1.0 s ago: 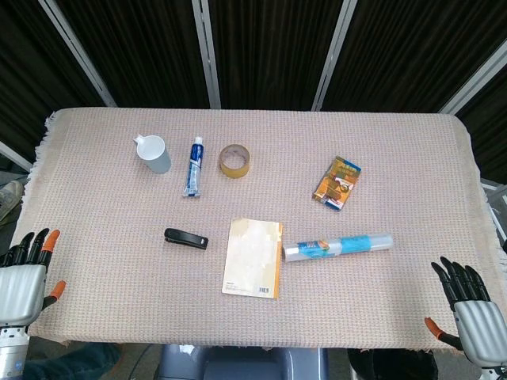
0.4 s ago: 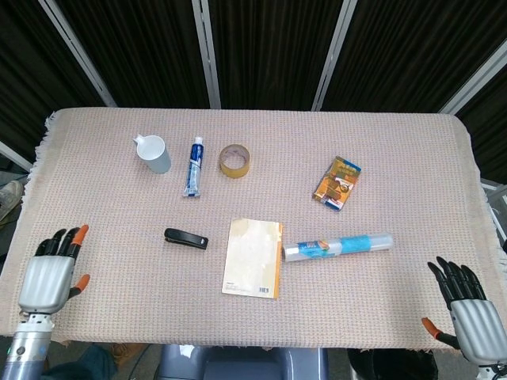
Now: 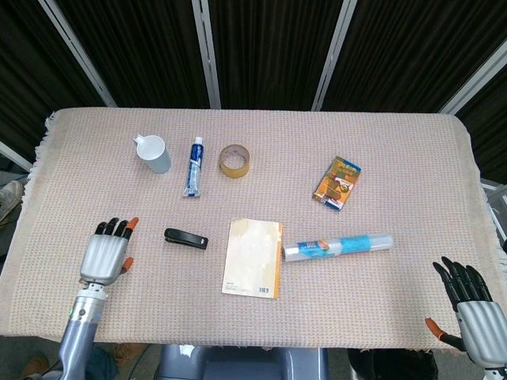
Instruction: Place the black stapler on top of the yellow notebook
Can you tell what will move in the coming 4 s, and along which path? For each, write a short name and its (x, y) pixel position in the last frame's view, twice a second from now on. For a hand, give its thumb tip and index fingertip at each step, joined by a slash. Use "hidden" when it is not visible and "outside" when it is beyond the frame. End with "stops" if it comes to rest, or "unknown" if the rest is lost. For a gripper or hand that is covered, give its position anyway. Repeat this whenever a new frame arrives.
black stapler: (186, 238) (186, 238) (186, 238) (188, 239) (208, 247) (240, 246) (255, 245) stops
left hand: (131, 259)/(136, 218) (167, 251)/(176, 215) (179, 250)/(191, 222) (188, 249)/(194, 224) (207, 255)/(211, 233) (239, 255)/(246, 232) (253, 254)/(263, 232) (257, 256)/(270, 227) (207, 253)/(221, 213)
right hand: (427, 319)/(433, 263) (430, 321)/(438, 264) (435, 321)/(445, 264) (436, 322)/(447, 265) (434, 324)/(444, 266) (438, 325)/(451, 267) (440, 324)/(453, 265) stops

